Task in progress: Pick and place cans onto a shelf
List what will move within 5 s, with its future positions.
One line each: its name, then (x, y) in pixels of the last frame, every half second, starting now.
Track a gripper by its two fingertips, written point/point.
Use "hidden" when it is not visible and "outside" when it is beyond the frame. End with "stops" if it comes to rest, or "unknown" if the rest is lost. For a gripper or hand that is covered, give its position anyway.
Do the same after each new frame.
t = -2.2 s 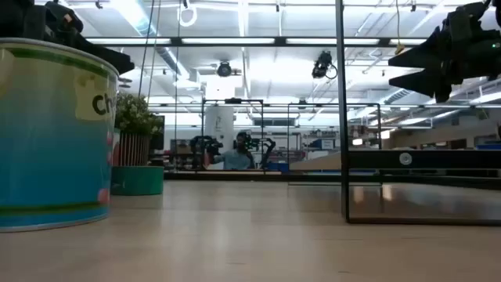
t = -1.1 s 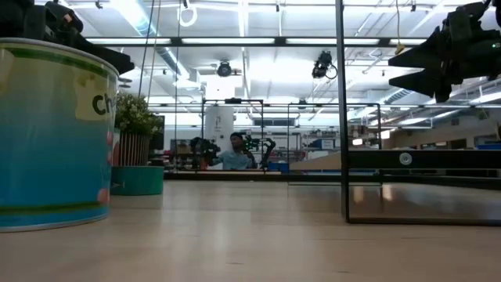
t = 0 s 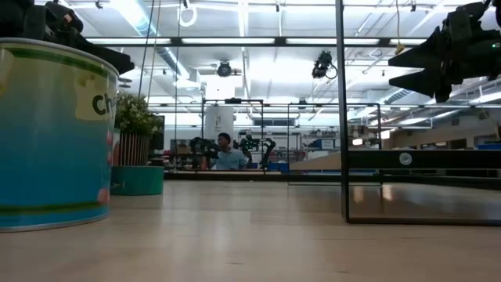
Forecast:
white and green vegetable can: (95, 159) (95, 159) (95, 159) (95, 159) (95, 159) (95, 159) (96, 159) (97, 159) (109, 159) (124, 159) (132, 159)
robot's left gripper: (135, 67)/(131, 60) (127, 27)/(119, 15) (121, 5)/outside (151, 49)/(139, 32) (79, 61)/(71, 37) (5, 88)/outside outside (24, 124)/outside (51, 135)/(15, 135) (68, 134)/(40, 137) (76, 137)/(57, 138)
robot's right gripper: (387, 65)/(389, 83) (387, 60)/(389, 79) (390, 33)/(387, 60) (377, 38)/(376, 59) (377, 38)/(374, 54) (377, 38)/(375, 52) (377, 39)/(375, 52) (379, 32)/(375, 47) stops

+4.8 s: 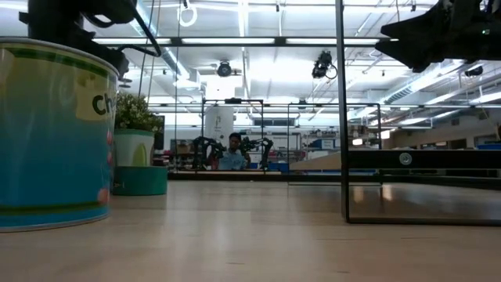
red and yellow can: hidden hidden hidden (123, 123) (214, 113) (275, 118) (291, 119) (307, 121) (313, 121) (321, 117) (345, 121)
robot's left gripper: (70, 134)/(48, 138) (99, 140)/(91, 137) (99, 141)/(101, 139) (131, 108)/(134, 108) (221, 105)/(227, 102) (289, 113)/(301, 107) (303, 114)/(316, 107) (307, 112)/(320, 105) (309, 110)/(322, 103) (311, 107)/(323, 100) (297, 99)/(307, 90)
robot's right gripper: (379, 32)/(374, 48) (380, 31)/(374, 47) (380, 31)/(374, 47) (380, 30)/(374, 46) (378, 34)/(374, 49) (377, 78)/(377, 83) (353, 94)/(354, 98) (327, 109)/(326, 112) (311, 126)/(312, 125) (319, 123)/(318, 123) (343, 127)/(342, 128)

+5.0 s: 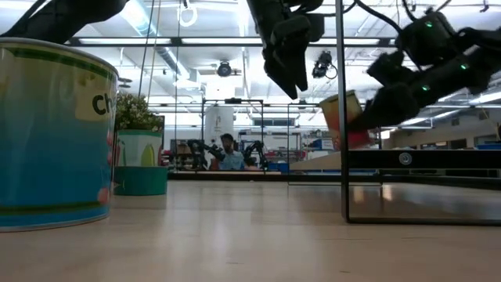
red and yellow can: (345, 121) (365, 132) stops
white and green vegetable can: (139, 159) (139, 159) (139, 159) (139, 159) (139, 159) (139, 159) (139, 159) (139, 159) (139, 159) (139, 159) (162, 150)
robot's left gripper: (297, 99)/(307, 90) (286, 102)/(292, 101) (277, 73)/(285, 64) (270, 62)/(276, 50) (262, 91)/(264, 86) (227, 58)/(235, 42) (185, 107)/(184, 102) (135, 102)/(135, 93) (107, 139)/(106, 130) (128, 164)/(131, 158) (137, 167)/(141, 162)
robot's right gripper: (343, 127)/(342, 128) (356, 140)/(362, 139) (357, 144)/(365, 143) (359, 147)/(368, 146) (359, 135)/(368, 136) (356, 109)/(365, 110) (358, 67)/(366, 70) (362, 51)/(366, 60) (362, 41)/(362, 55) (359, 42)/(360, 55) (357, 43)/(358, 55)

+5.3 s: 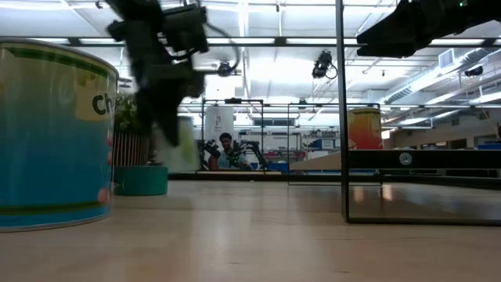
white and green vegetable can: (175, 145) (242, 134) (299, 124) (316, 126) (327, 139) stops
robot's left gripper: (173, 152)/(181, 146) (262, 122)/(270, 118) (297, 131)/(307, 127) (311, 133)/(321, 126) (310, 133)/(321, 130) (295, 124)/(303, 123) (243, 103)/(240, 86) (198, 71)/(189, 50) (89, 53)/(81, 34) outside (29, 135)/outside
robot's right gripper: (356, 42)/(357, 54) (360, 62)/(366, 67) (366, 59)/(371, 66) (365, 58)/(371, 65) (365, 58)/(371, 65) (366, 59)/(371, 65) (366, 60)/(370, 67) (366, 61)/(370, 68) (360, 61)/(365, 73) (347, 51)/(350, 68) (345, 49)/(348, 66)

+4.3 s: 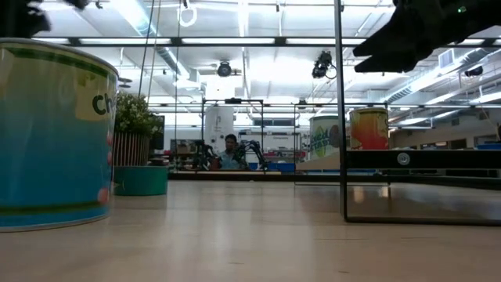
pineapple can: hidden hidden hidden hidden (129, 89) (229, 95) (308, 108) (342, 114) (346, 115) (341, 119) (341, 119)
robot's left gripper: (15, 73)/outside (8, 132)/outside (43, 147)/(6, 143) (66, 148)/(38, 144) (131, 92)/(123, 84) (229, 99)/(231, 91) (304, 110)/(317, 103) (334, 121)/(346, 113) (335, 121)/(347, 112) (328, 124)/(338, 118) (327, 124)/(341, 117)
robot's right gripper: (353, 53)/(355, 69) (345, 50)/(348, 67) (345, 49)/(348, 66) (345, 48)/(348, 66) (345, 50)/(348, 67) (371, 57)/(372, 73) stops

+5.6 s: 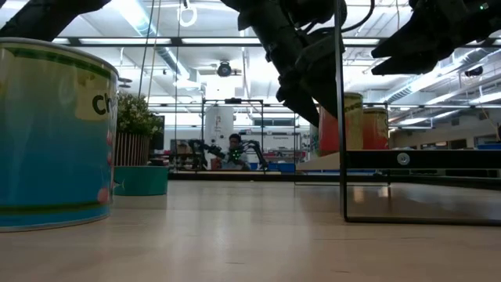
pineapple can: (341, 126) (347, 126) (353, 126) (371, 128) (379, 128) (392, 128) stops
robot's left gripper: (323, 126)/(343, 116) (312, 118)/(320, 115) (307, 117)/(323, 119) (323, 102)/(345, 105) (334, 104)/(358, 112) (318, 87)/(335, 95) (224, 82)/(227, 88) (171, 41)/(173, 46) (13, 32)/outside outside outside
robot's right gripper: (371, 55)/(372, 72) (371, 56)/(372, 72) (371, 56)/(372, 73) (371, 54)/(371, 71) (371, 58)/(373, 74) (373, 62)/(375, 76) (370, 58)/(371, 73) (369, 58)/(370, 73) (367, 52)/(367, 67) (363, 40)/(362, 53) (363, 38)/(361, 50)

